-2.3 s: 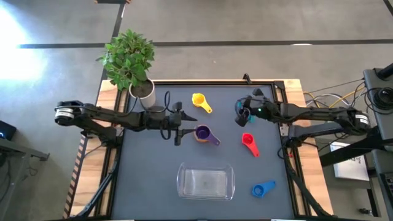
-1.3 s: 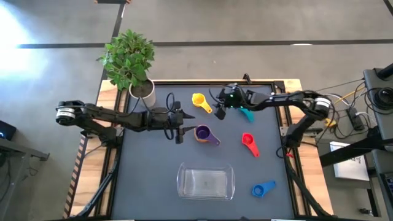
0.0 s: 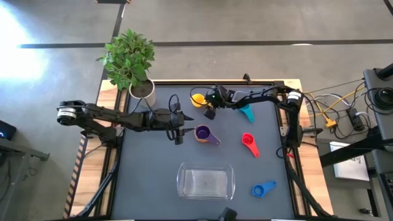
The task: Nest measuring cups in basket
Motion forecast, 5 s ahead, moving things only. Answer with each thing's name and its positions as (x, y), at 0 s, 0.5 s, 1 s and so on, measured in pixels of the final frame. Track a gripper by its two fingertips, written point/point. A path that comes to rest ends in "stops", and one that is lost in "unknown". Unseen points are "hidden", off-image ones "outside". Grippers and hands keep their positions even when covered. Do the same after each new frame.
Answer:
yellow measuring cup: (201, 103) (201, 103) (204, 114) (207, 131) stops
teal measuring cup: (246, 109) (246, 109) (246, 109) (246, 109) (246, 109) (246, 109) (246, 110) (246, 110) (239, 112) (226, 115) (213, 123)
robot's left gripper: (194, 120)/(195, 128) (194, 120)/(195, 128) (193, 118)/(195, 125) (193, 112)/(195, 119) (192, 117)/(194, 124) (191, 118)/(193, 125) (191, 118)/(193, 125) (191, 118)/(193, 125) (191, 118)/(193, 125) (190, 119)/(192, 126) (186, 117)/(188, 124)
robot's right gripper: (206, 105)/(210, 98) (207, 105)/(208, 102) (211, 115)/(212, 112) (214, 127)/(214, 127) (220, 122)/(220, 122) (235, 113)/(237, 111) (245, 105)/(251, 101) (244, 106)/(248, 103) (242, 103)/(242, 103) (223, 106)/(223, 106) (209, 115)/(209, 115)

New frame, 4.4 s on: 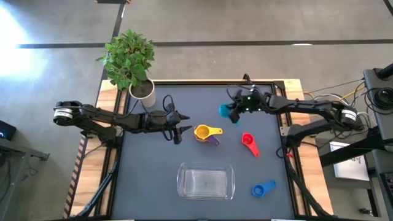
teal measuring cup: (228, 114) (216, 121) (210, 126) (209, 129) (207, 131) stops
red measuring cup: (250, 144) (250, 144) (250, 144) (250, 144) (250, 144) (250, 144) (250, 144) (245, 141) (227, 140) (210, 140) (208, 136)
robot's left gripper: (190, 118)/(192, 126) (188, 117)/(190, 124) (183, 117)/(185, 125) (183, 117)/(185, 125) (183, 117)/(185, 124) (183, 117)/(185, 124) (182, 119)/(184, 126) stops
robot's right gripper: (226, 105)/(226, 105) (211, 113)/(211, 113) (203, 122)/(203, 122) (206, 126)/(207, 122) (231, 130)/(233, 125) (245, 133)/(248, 129) (248, 135)/(250, 133) (246, 134)/(246, 134) (227, 126)/(227, 126) (206, 131)/(206, 130) (203, 124)/(203, 124)

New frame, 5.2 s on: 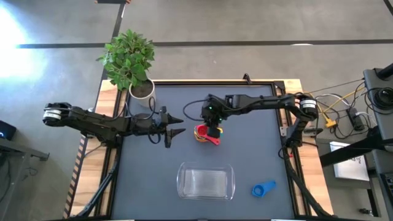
blue measuring cup: (263, 189) (263, 189) (263, 189) (263, 189) (263, 189) (263, 189) (262, 188) (261, 186) (248, 166) (225, 139) (216, 132)
robot's left gripper: (184, 122)/(185, 129) (184, 122)/(185, 129) (184, 122)/(185, 129) (186, 126)/(187, 132) (187, 128)/(188, 134) (187, 132)/(188, 139) (187, 138)/(187, 146) stops
robot's right gripper: (204, 125)/(205, 122) (226, 140)/(227, 135) (259, 174)/(258, 168) (264, 187)/(262, 179) (269, 194)/(266, 181) (269, 192)/(265, 179) (268, 190)/(266, 183) (268, 190)/(266, 184) (252, 172)/(252, 167) (227, 144)/(228, 138) (216, 134)/(217, 129)

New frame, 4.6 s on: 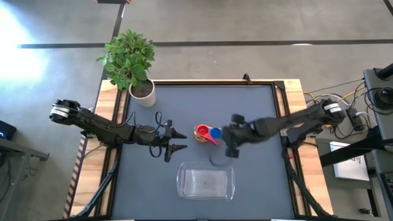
blue measuring cup: (220, 133) (215, 132) (210, 131) (207, 131) (208, 130) (209, 130) stops
robot's left gripper: (187, 139)/(188, 146) (187, 139)/(188, 146) (187, 139)/(187, 147) (188, 139)/(188, 147) (201, 131)/(202, 137) (207, 118)/(207, 118) (208, 119)/(208, 119) (207, 140)/(207, 140) (205, 149)/(205, 149) (202, 138)/(202, 138) (205, 134)/(205, 134)
robot's right gripper: (224, 139)/(225, 133) (216, 135)/(217, 130) (211, 135)/(213, 127) (217, 137)/(218, 127) (221, 141)/(220, 135) (220, 144)/(220, 144) (215, 145)/(215, 145) (219, 119)/(219, 119) (218, 121)/(218, 121) (216, 129)/(216, 129) (216, 135)/(216, 135)

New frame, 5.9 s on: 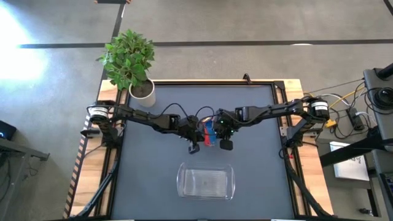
robot's left gripper: (204, 140)/(204, 140) (204, 140)/(204, 140) (203, 142)/(203, 142) (209, 143)/(209, 143) (211, 142)/(211, 142) (216, 140)/(216, 140) (208, 136)/(208, 136) (196, 135)/(196, 135) stops
robot's right gripper: (216, 137)/(216, 137) (217, 137)/(217, 137) (218, 138)/(218, 138) (215, 138)/(215, 138) (220, 137)/(220, 137) (226, 127)/(226, 127) (223, 132)/(224, 127) (215, 132)/(220, 121) (213, 137)/(219, 125) (214, 135)/(221, 124) (217, 135)/(224, 123)

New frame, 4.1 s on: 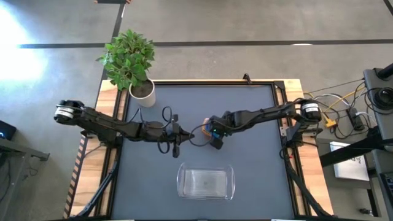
yellow measuring cup: (210, 130) (210, 129) (210, 129) (211, 128) (211, 128) (211, 128) (211, 128) (213, 130) (212, 145) (207, 167) (203, 178)
teal measuring cup: (211, 130) (211, 130) (211, 130) (211, 129) (211, 129) (211, 129) (211, 129) (213, 131) (212, 146) (208, 168) (203, 179)
red measuring cup: (211, 130) (211, 130) (211, 130) (212, 130) (212, 130) (212, 130) (212, 130) (213, 132) (212, 147) (208, 169) (203, 179)
blue measuring cup: (212, 131) (212, 131) (212, 131) (213, 131) (213, 131) (213, 130) (213, 130) (214, 133) (212, 148) (208, 170) (204, 180)
purple measuring cup: (209, 130) (209, 129) (209, 129) (210, 128) (210, 128) (211, 128) (210, 128) (213, 130) (212, 144) (207, 166) (203, 177)
orange measuring cup: (209, 129) (209, 129) (209, 128) (210, 128) (210, 127) (211, 127) (210, 127) (213, 129) (212, 143) (207, 165) (203, 176)
robot's right gripper: (213, 137)/(219, 125) (214, 134)/(221, 122) (217, 135)/(225, 124) (216, 140)/(223, 129) (213, 141)/(221, 130) (212, 142)/(219, 132) (215, 138)/(217, 134) (220, 140)/(221, 138) (221, 147)/(221, 147) (217, 179)/(216, 178) (211, 194)/(211, 194)

